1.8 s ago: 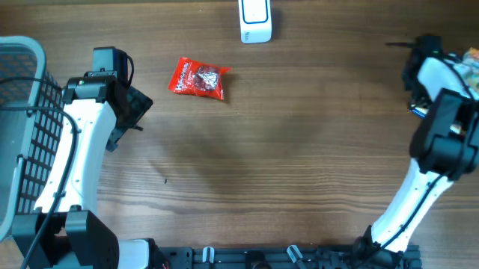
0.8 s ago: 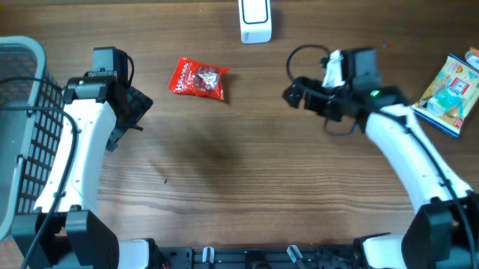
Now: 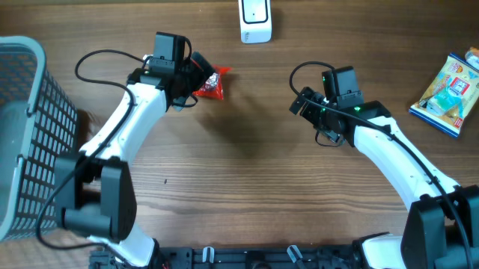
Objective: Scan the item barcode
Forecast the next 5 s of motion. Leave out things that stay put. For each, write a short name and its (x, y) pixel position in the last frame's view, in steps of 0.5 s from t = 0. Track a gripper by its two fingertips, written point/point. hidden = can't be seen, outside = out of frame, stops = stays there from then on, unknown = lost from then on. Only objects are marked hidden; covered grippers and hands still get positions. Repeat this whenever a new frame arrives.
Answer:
red candy packet: (199, 78) (211, 101) (220, 130) (225, 155) (225, 155) (225, 155) (224, 152) (233, 150) (244, 150) (242, 156) (242, 163)
robot's left gripper: (187, 92)/(210, 66) (197, 93)/(203, 85) (213, 152)/(219, 150) (165, 98)/(199, 81) (117, 97)/(147, 74) stops
robot's right gripper: (294, 104)/(320, 124) (296, 104)/(323, 124) (291, 105)/(318, 124) (257, 122)/(282, 130) (212, 167)/(240, 152) (201, 162)/(222, 152) (225, 159)/(229, 157) (213, 130)/(213, 130) (281, 138)/(290, 142) (242, 143)/(242, 143) (246, 128)/(246, 128)

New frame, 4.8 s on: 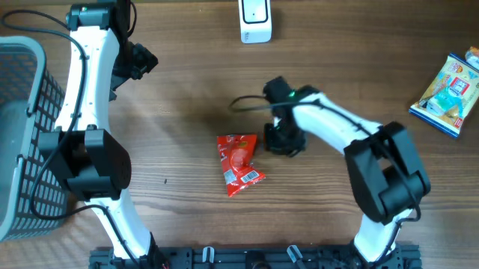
red candy packet: (239, 163) (247, 162) (265, 154) (286, 144) (299, 141) (306, 142) (310, 140) (298, 136) (283, 132) (273, 133) (274, 132)
robot's right gripper: (275, 153)/(275, 153) (226, 166)/(226, 166) (284, 107)/(284, 107) (311, 143)/(312, 143) (296, 163)/(296, 163) (301, 135)/(301, 135) (318, 155)/(327, 155) (272, 133)/(291, 138) (283, 103)/(314, 104) (268, 127)/(290, 133) (287, 134)/(288, 134)

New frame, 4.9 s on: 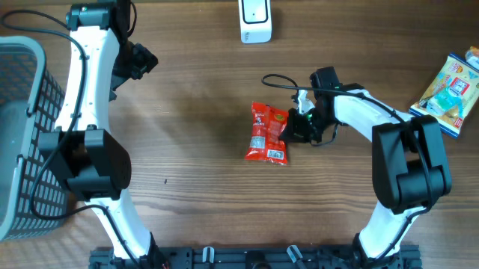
red candy packet: (268, 134) (298, 126) (298, 126) (278, 131) (336, 122) (344, 120) (344, 120) (356, 125) (361, 126) (353, 127) (348, 128)
robot's left gripper: (117, 97)/(147, 74) (117, 96)/(147, 73) (117, 97)/(147, 74) (117, 97)/(147, 74) (117, 96)/(147, 73) (127, 82)/(154, 57) (302, 100)/(333, 96) (341, 128)/(365, 122) (348, 132)/(348, 132) (317, 122)/(343, 110) (336, 125)/(361, 116)
robot's right gripper: (281, 138)/(281, 138) (297, 110)/(309, 112) (310, 110)/(330, 122) (292, 124)/(292, 124) (325, 106)/(325, 106) (367, 97)/(397, 119) (391, 89)/(414, 120) (391, 89)/(414, 120) (386, 97)/(409, 127) (378, 124)/(387, 132) (357, 122)/(363, 129)

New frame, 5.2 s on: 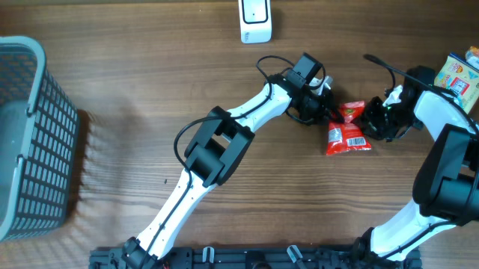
red candy packet: (347, 129) (261, 109) (210, 87) (219, 102) (231, 116) (241, 118) (258, 115) (266, 115) stops
robot's left gripper: (342, 123)/(344, 123) (284, 119)/(285, 119) (195, 63)/(195, 63) (244, 116)/(255, 120) (147, 82)/(178, 62) (129, 106)/(157, 83) stops
robot's right gripper: (352, 122)/(359, 129) (358, 120)/(371, 131) (344, 119)/(358, 128) (343, 123)/(360, 133) (285, 106)/(285, 106) (223, 112)/(223, 112) (262, 106)/(262, 106) (284, 124)/(285, 124) (272, 103)/(298, 115) (281, 103)/(281, 103) (285, 84)/(285, 85)

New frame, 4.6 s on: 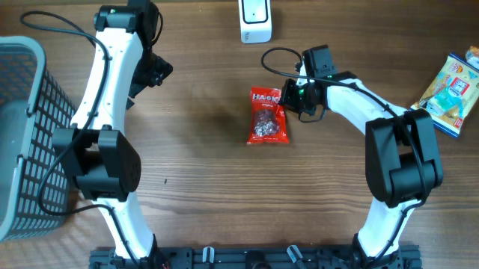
red candy packet: (268, 116) (269, 112) (271, 109) (264, 82) (260, 50) (285, 17) (379, 32) (428, 79) stops
robot's right gripper: (280, 102)/(280, 102) (291, 94)/(295, 96) (260, 120)/(290, 133) (266, 114)/(271, 118) (260, 39)/(260, 40) (259, 21)/(259, 22) (387, 33)/(387, 34) (461, 38)/(464, 71) (369, 111)/(393, 131) (377, 128)/(399, 164) (334, 149)/(368, 145)

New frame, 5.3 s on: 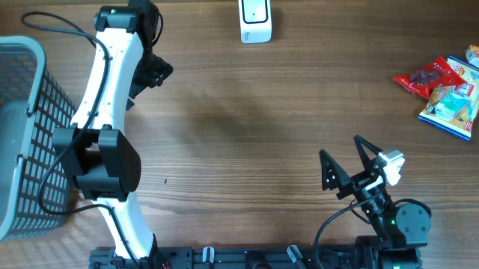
robot's left gripper: (129, 107)/(158, 84) (129, 107)/(158, 84) (129, 107)/(158, 84) (129, 108)/(158, 85) (136, 90)/(175, 77) (129, 137)/(170, 142) (131, 142)/(169, 144) (115, 145)/(156, 142) stops
robot's right gripper: (321, 151)/(354, 138) (336, 141)/(374, 136) (340, 140)/(382, 136) stops

